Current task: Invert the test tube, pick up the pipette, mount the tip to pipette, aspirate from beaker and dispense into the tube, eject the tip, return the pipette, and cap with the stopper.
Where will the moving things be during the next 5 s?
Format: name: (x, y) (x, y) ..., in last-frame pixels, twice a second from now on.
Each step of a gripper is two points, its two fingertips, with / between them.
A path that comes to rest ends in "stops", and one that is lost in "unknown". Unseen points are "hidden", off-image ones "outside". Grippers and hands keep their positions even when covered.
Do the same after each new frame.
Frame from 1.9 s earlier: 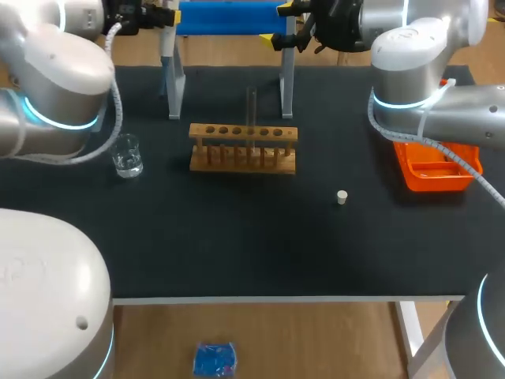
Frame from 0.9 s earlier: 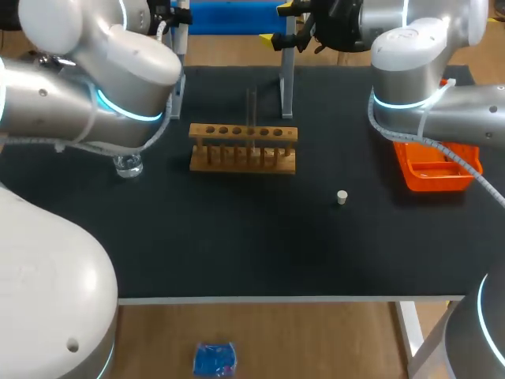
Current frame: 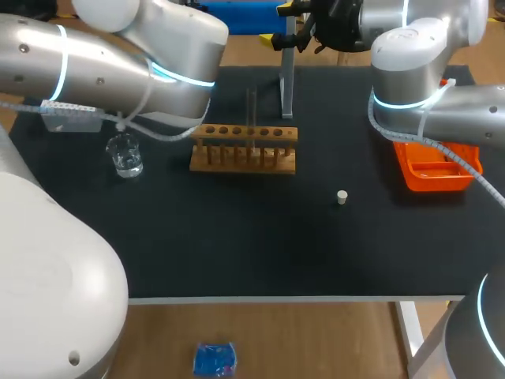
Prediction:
robot's left gripper: (183, 8)/(193, 9) (185, 12)/(195, 13) (187, 15)/(197, 16) (187, 18)/(197, 19) (180, 21)/(208, 22) (181, 9)/(218, 12) (188, 2)/(223, 13) (214, 37)/(239, 59) (205, 66)/(228, 89) (214, 82)/(235, 104) (222, 88)/(242, 111)

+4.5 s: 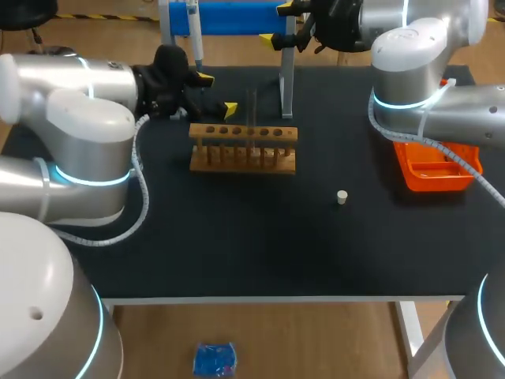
robot's right gripper: (259, 38)/(274, 13) (259, 38)/(274, 13) (262, 44)/(277, 18) (316, 87)/(329, 60) (371, 170)/(381, 140) (379, 208)/(388, 177) (362, 217)/(371, 189) (352, 213)/(359, 190) (342, 206)/(348, 189) (338, 204)/(344, 188) (334, 202)/(340, 187)

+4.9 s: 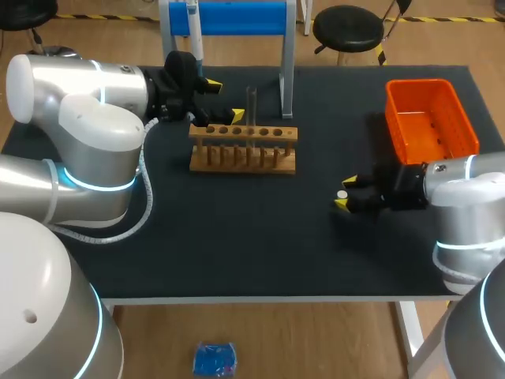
small white stopper: (342, 197) (341, 196) (340, 193) (332, 172) (305, 127) (277, 81) (262, 74) (254, 75) (251, 78) (249, 81) (249, 83)
robot's right gripper: (335, 203)/(341, 187) (332, 200)/(338, 188) (333, 197)/(335, 192) (328, 177)/(330, 171) (309, 119)/(312, 113) (271, 79)/(273, 73) (250, 75)/(252, 70) (247, 78)/(249, 72) (243, 80)/(246, 75) (242, 85)/(244, 80) (242, 86)/(244, 81)

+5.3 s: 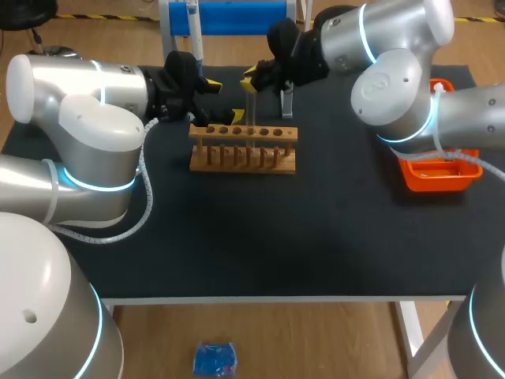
robot's right gripper: (241, 84)/(243, 79) (241, 86)/(243, 81) (241, 85)/(243, 79) (241, 86)/(244, 80) (241, 89)/(243, 84) (242, 91)/(244, 86) (242, 93)/(253, 70) (250, 89)/(256, 65) (250, 85)/(252, 63) (250, 76)/(250, 71) (243, 76)/(243, 76)

